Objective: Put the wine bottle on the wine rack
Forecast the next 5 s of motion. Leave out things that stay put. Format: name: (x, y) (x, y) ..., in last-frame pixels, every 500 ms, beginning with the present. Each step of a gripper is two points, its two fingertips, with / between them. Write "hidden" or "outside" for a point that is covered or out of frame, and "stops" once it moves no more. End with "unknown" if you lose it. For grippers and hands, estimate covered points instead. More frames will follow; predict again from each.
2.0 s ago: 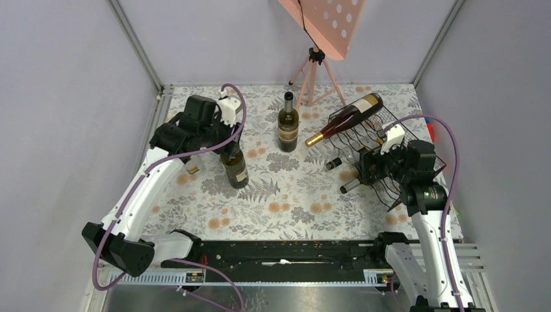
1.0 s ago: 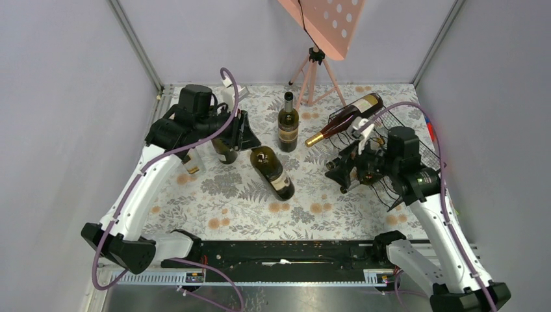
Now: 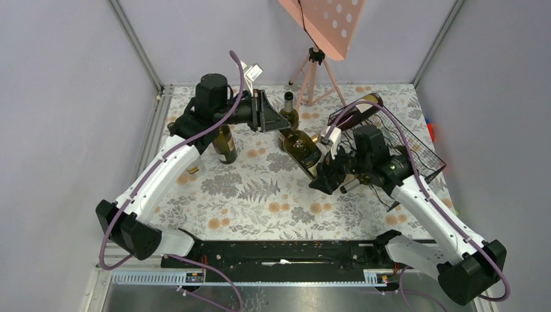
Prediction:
green wine bottle with white label: (304, 153) (310, 156) (314, 169) (318, 187) (320, 194) (320, 196) (320, 196) (319, 196) (312, 200) (314, 204) (337, 203)
robot's left gripper: (287, 122)/(290, 123) (292, 124)/(295, 124) (287, 126)/(294, 129) (280, 132)/(290, 157) (297, 166)/(289, 197) (296, 164)/(285, 190) (295, 168)/(287, 183) (290, 174)/(286, 182) (279, 182)/(275, 190) (275, 195)/(274, 203) (300, 204)/(301, 211)
robot's right gripper: (309, 185)/(320, 164) (312, 183)/(321, 165) (317, 190)/(326, 171) (323, 212)/(329, 194) (326, 220)/(329, 202) (326, 221)/(329, 202) (326, 221)/(330, 203) (327, 221)/(330, 203) (330, 215)/(337, 192) (345, 191)/(363, 171) (357, 169)/(382, 157)

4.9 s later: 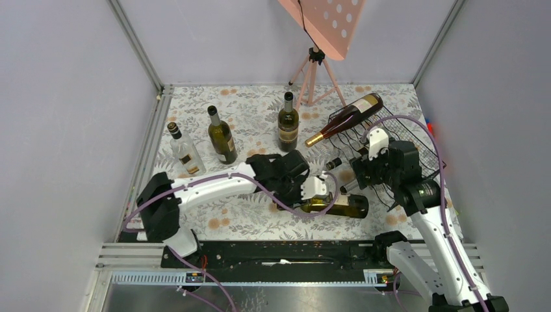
green wine bottle with white label: (331, 204) (350, 201) (356, 198) (362, 197) (371, 195) (381, 191) (384, 190) (386, 189) (392, 186) stops
robot's left gripper: (292, 203)/(292, 210) (314, 206)/(316, 213) (319, 210)/(322, 216) (327, 212)/(331, 217) (341, 212)/(345, 216) (351, 208)/(356, 213) (352, 208)/(357, 212) (356, 206)/(361, 211) (365, 205)/(370, 209) stops
robot's right gripper: (356, 172)/(380, 159) (360, 162)/(386, 152) (360, 162)/(387, 152) (359, 162)/(386, 152) (367, 160)/(396, 153) (379, 148)/(409, 146) (388, 151)/(420, 150) (394, 146)/(425, 147) (392, 145)/(423, 147) (390, 146)/(421, 147) (388, 146)/(418, 147)

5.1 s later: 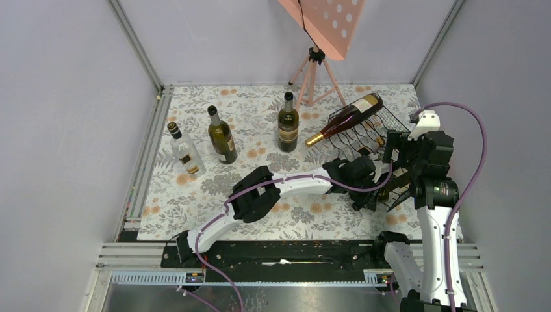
wine bottle with wide tan label: (288, 126) (288, 126) (288, 126) (288, 126) (288, 126) (288, 126) (288, 126) (288, 126) (288, 126) (280, 133) (275, 147)
robot's left gripper: (368, 203)/(374, 207) (366, 200)/(376, 207) (359, 199)/(375, 209) (353, 196)/(368, 208) (340, 175)/(354, 195) (272, 117)/(292, 130) (273, 97)/(295, 109) (283, 97)/(302, 106) (288, 99)/(297, 103) (281, 105)/(287, 108) (268, 115)/(275, 119)
robot's right gripper: (388, 146)/(418, 147) (388, 146)/(418, 147) (387, 145)/(417, 146) (387, 147)/(417, 147) (383, 149)/(413, 148) (366, 152)/(392, 145) (360, 156)/(384, 148) (360, 157)/(384, 149) (360, 157)/(384, 149) (354, 161)/(375, 152) (329, 166)/(344, 147)

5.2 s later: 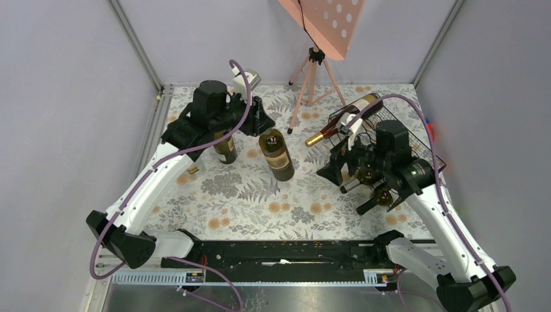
wine bottle with wide tan label: (275, 152) (291, 161) (301, 159) (307, 151) (307, 150) (310, 166) (314, 184) (316, 190) stops
robot's left gripper: (268, 119)/(274, 122) (275, 122)/(280, 123) (282, 119)/(286, 119) (286, 114)/(290, 112) (287, 110)/(291, 108) (275, 113)/(289, 118) (277, 131)/(282, 161) (291, 153)/(282, 182) (288, 161)/(278, 182) (289, 164)/(283, 178) (286, 171)/(283, 179)
robot's right gripper: (317, 171)/(330, 151) (303, 174)/(314, 153) (304, 173)/(317, 152) (308, 177)/(322, 156) (312, 176)/(324, 157) (324, 193)/(333, 172) (326, 212)/(332, 191) (327, 218)/(332, 197) stops

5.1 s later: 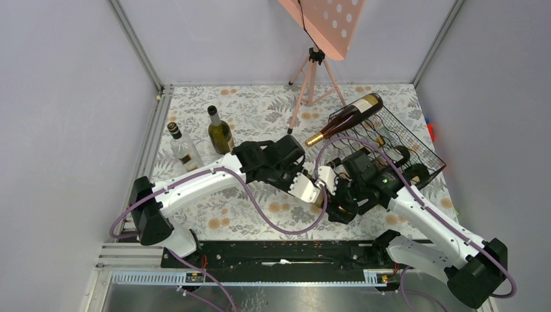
wine bottle with wide tan label: (317, 191) (308, 178) (305, 157) (329, 122) (363, 124) (369, 135) stops
robot's left gripper: (286, 172)/(283, 180) (271, 172)/(269, 180) (260, 160)/(261, 168) (290, 143)/(294, 150) (329, 147)/(334, 151) (341, 157)/(346, 160) (341, 158)/(346, 161) (345, 148)/(355, 156) (342, 143)/(356, 155) (324, 128)/(338, 147) (248, 109)/(270, 130)
robot's right gripper: (329, 219)/(334, 198) (329, 211)/(337, 186) (343, 176)/(363, 157) (356, 162)/(382, 151) (365, 162)/(393, 152) (366, 162)/(393, 153) (366, 162)/(394, 153) (366, 163)/(394, 154) (366, 163)/(394, 154) (365, 163)/(393, 154) (359, 166)/(385, 155)

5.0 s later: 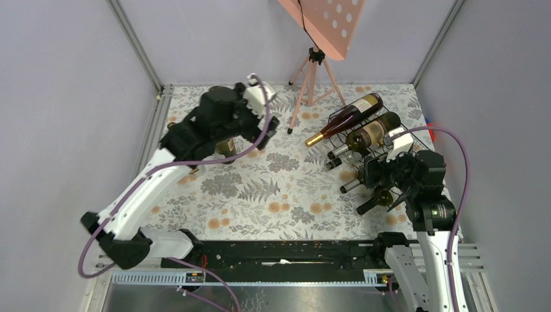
olive wine bottle with brown label: (221, 138) (221, 138) (221, 138) (221, 138) (221, 138) (223, 138) (235, 139) (262, 140) (280, 141) (286, 142) (291, 143)
robot's left gripper: (255, 109)/(276, 131) (204, 107)/(232, 121) (196, 112)/(224, 118) (205, 113)/(227, 117) (210, 114)/(226, 116) (214, 116)/(223, 117) (226, 121)/(233, 122) (244, 115)/(249, 116) (260, 107)/(264, 107) (266, 107)/(269, 106) (268, 110)/(271, 109)
robot's right gripper: (360, 166)/(386, 155) (348, 168)/(368, 154) (344, 172)/(362, 157) (341, 164)/(358, 150) (341, 167)/(357, 152) (341, 167)/(357, 152) (335, 155)/(351, 136) (301, 161)/(312, 140) (293, 163)/(304, 144) (297, 171)/(307, 151) (297, 169)/(308, 150)

